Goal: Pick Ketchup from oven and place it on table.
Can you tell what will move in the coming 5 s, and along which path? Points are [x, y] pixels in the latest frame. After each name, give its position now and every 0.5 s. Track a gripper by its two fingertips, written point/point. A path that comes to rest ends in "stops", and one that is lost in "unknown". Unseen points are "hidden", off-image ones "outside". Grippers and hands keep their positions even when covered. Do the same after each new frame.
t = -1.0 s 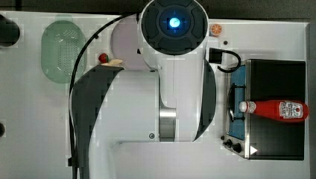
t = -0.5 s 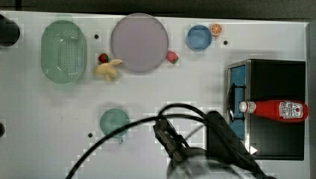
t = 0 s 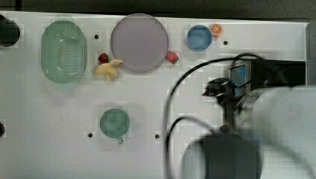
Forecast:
red ketchup bottle: hidden hidden [276, 110] [276, 109] [276, 108] [276, 108] hidden hidden hidden [173, 96] [170, 95]
gripper: [228, 129]/[213, 95] [261, 121]/[255, 93] [300, 122]/[300, 94] [290, 124]/[291, 99] [284, 117]/[286, 97] [279, 114]/[278, 96] [212, 72]/[203, 52] [151, 87]/[138, 73] [164, 105]/[154, 92] [181, 101]/[172, 88] [175, 96]/[162, 78]

